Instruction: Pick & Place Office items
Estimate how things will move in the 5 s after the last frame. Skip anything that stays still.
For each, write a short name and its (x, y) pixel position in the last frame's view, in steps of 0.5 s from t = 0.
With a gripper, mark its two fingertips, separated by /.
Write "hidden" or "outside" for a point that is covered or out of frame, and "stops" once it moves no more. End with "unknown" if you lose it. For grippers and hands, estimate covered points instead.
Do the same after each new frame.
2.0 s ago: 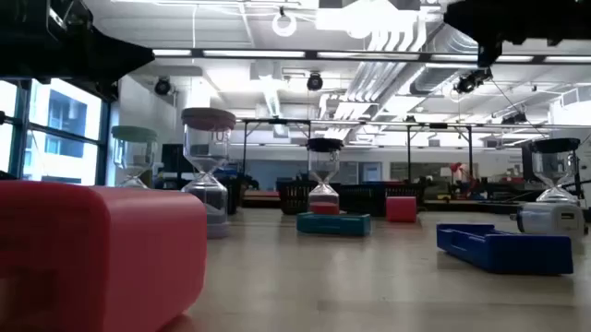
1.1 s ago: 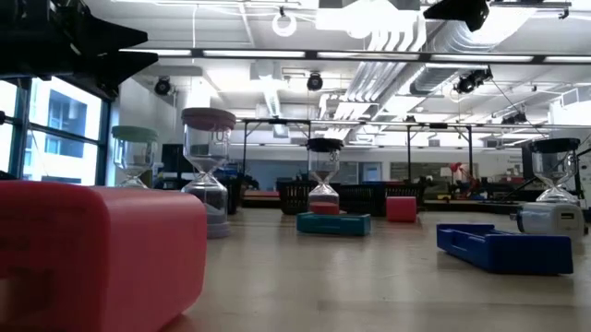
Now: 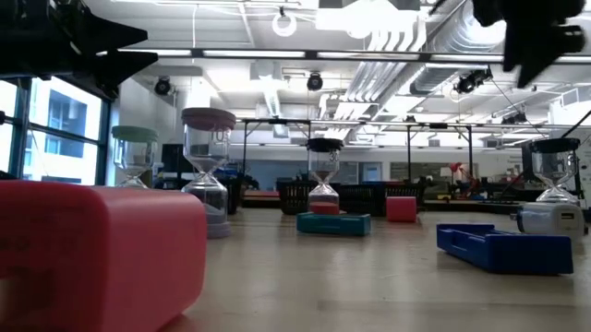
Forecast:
black hourglass with yellow sand: (557, 186) (557, 186) (557, 186) (557, 186) (557, 186) (557, 186) (549, 196) (543, 205) (545, 209) (550, 210) (527, 192)
white USB charger: (550, 222) (550, 222) (550, 222) (550, 222) (550, 222) (550, 222) (539, 222) (525, 222) (520, 221) stops
robot's right gripper: (508, 75)/(521, 89) (528, 82)/(544, 93) (473, 57)/(482, 77) (457, 47)/(469, 73) (464, 54)/(485, 86) (521, 119)/(545, 128) (533, 154)/(557, 153) (530, 150)/(535, 156) (556, 191)/(508, 181) outside/(537, 224) (586, 242)/(552, 231)

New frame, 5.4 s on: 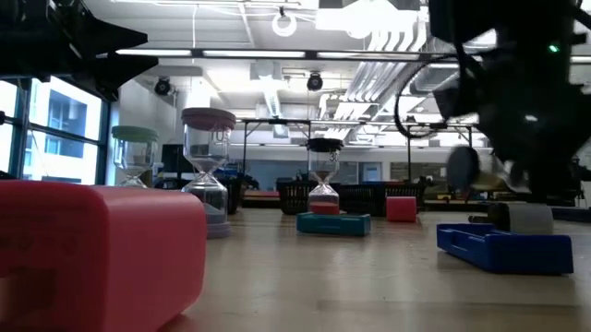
black hourglass with yellow sand: (506, 175) (363, 63) (297, 17) (283, 9) (274, 5) (268, 2) stops
robot's left gripper: (157, 69)/(148, 50) (154, 46)/(140, 25) (159, 17)/outside outside outside outside outside outside outside outside outside
robot's right gripper: (530, 194)/(509, 184) (363, 93)/(362, 91) (277, 31)/(283, 40) (248, 0)/(255, 17) outside/(255, 16) outside/(254, 15) (247, 5)/(255, 20) (246, 4)/(253, 20) (245, 3)/(253, 19) (245, 2)/(252, 19) (250, 8)/(260, 31)

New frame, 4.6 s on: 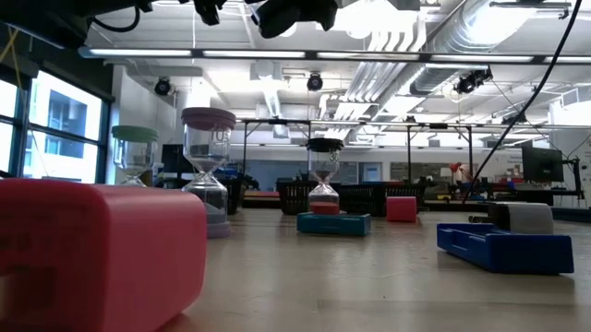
black hourglass with yellow sand: (265, 3) (264, 3) (265, 6) (235, 39) (207, 116) (201, 150) (197, 166) (191, 172) (187, 177) (187, 179) hidden
robot's left gripper: outside outside outside (244, 24)/(249, 10) (217, 95)/(228, 91) (220, 143)/(232, 140) (219, 152)/(232, 150) (212, 150)/(224, 149) (215, 166)/(227, 165) (217, 163)/(230, 163) (221, 154)/(234, 154)
robot's right gripper: (245, 1)/(253, 20) (253, 12)/(263, 34) (267, 7)/(277, 20) (297, 2)/(311, 5) (319, 11)/(333, 17) (331, 43)/(343, 45) (333, 49)/(345, 50) (326, 41)/(340, 45) (322, 36)/(336, 43) stops

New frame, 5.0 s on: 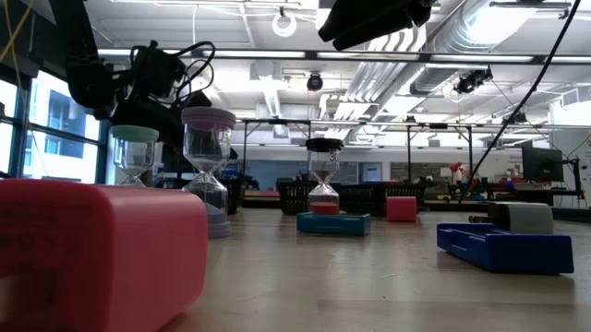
robot's left gripper: (221, 154)/(234, 154) (224, 145)/(236, 147) (227, 114)/(242, 115) (219, 84)/(226, 76) (210, 79)/(206, 62) (204, 78)/(194, 57) (197, 82)/(184, 59) (194, 77)/(177, 50) (189, 70)/(167, 40) stops
robot's right gripper: (322, 38)/(335, 47) (322, 38)/(335, 48) (319, 29)/(331, 43) (324, 1)/(333, 26) (306, 9)/(319, 37) (302, 86)/(318, 99) (297, 87)/(314, 100) (362, 127)/(376, 131) (394, 162)/(401, 164) (388, 177)/(394, 178) (381, 174)/(390, 178)

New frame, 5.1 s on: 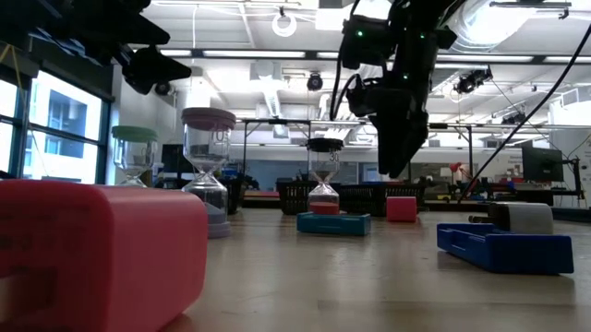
pink charger block: (401, 209) (401, 209) (401, 209) (401, 209) (394, 197) (383, 176) (372, 155) hidden hidden hidden hidden
robot's left gripper: (189, 71)/(169, 41) (189, 72)/(169, 40) (189, 71)/(168, 41) (189, 71)/(167, 42) (186, 36)/(155, 7) (191, 72)/(170, 50) (200, 96)/(184, 81) (202, 102)/(189, 85) stops
robot's right gripper: (381, 174)/(391, 178) (390, 182)/(397, 184) (396, 210)/(401, 207) (401, 222)/(402, 219) (423, 203)/(423, 199) (374, 133)/(380, 133) (365, 152)/(373, 154) (368, 191)/(376, 191) (361, 203)/(374, 202) (348, 151)/(369, 156) (349, 99)/(358, 118)

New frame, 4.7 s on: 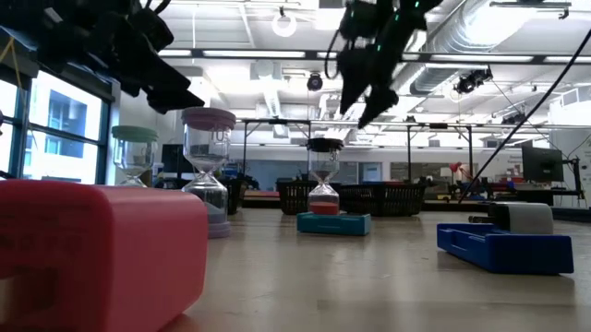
teal plastic case: (333, 224) (333, 224) (333, 224) (333, 224) (333, 224) (333, 224) (331, 224) (336, 222) (353, 167) (342, 107) (315, 119)
pink charger block: (94, 260) (94, 260) (94, 260) (94, 260) (96, 260) (97, 260) (99, 260) (99, 260) (101, 260) (106, 261) (110, 261)
robot's left gripper: (202, 103)/(189, 85) (202, 103)/(189, 85) (201, 106)/(190, 85) (200, 94)/(185, 68) (196, 94)/(178, 65) (198, 93)/(178, 63) (196, 93)/(174, 63) (187, 82)/(156, 47) (175, 80)/(138, 39) (177, 95)/(143, 56) (182, 88)/(149, 47)
robot's right gripper: (341, 115)/(358, 128) (378, 95)/(384, 117) (383, 116)/(387, 125) (377, 138)/(374, 152) (364, 193)/(355, 187) (353, 207)/(351, 203) (337, 252)/(342, 239) (340, 252)/(342, 245) (356, 169)/(358, 170) (342, 92)/(347, 93) (315, 122)/(322, 125)

